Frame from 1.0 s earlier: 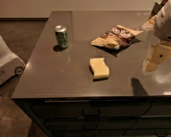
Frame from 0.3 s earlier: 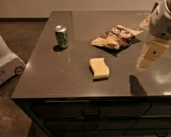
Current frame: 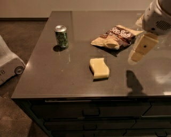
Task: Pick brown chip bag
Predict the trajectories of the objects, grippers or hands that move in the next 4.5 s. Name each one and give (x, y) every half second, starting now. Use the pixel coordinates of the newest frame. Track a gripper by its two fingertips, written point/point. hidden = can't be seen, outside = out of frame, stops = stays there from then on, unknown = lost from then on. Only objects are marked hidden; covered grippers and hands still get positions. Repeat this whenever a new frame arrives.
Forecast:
brown chip bag: (117, 37) (117, 37) (117, 37) (117, 37) (117, 37) (117, 37) (116, 37) (116, 36) (114, 31) (110, 24)
robot gripper: (131, 63)/(137, 24) (121, 56)/(131, 23) (113, 52)/(125, 26) (110, 52)/(121, 28) (106, 51)/(117, 30) (106, 51)/(115, 33) (108, 47)/(114, 35) (109, 42)/(112, 36) (107, 34)/(110, 30) (104, 26)/(107, 22)

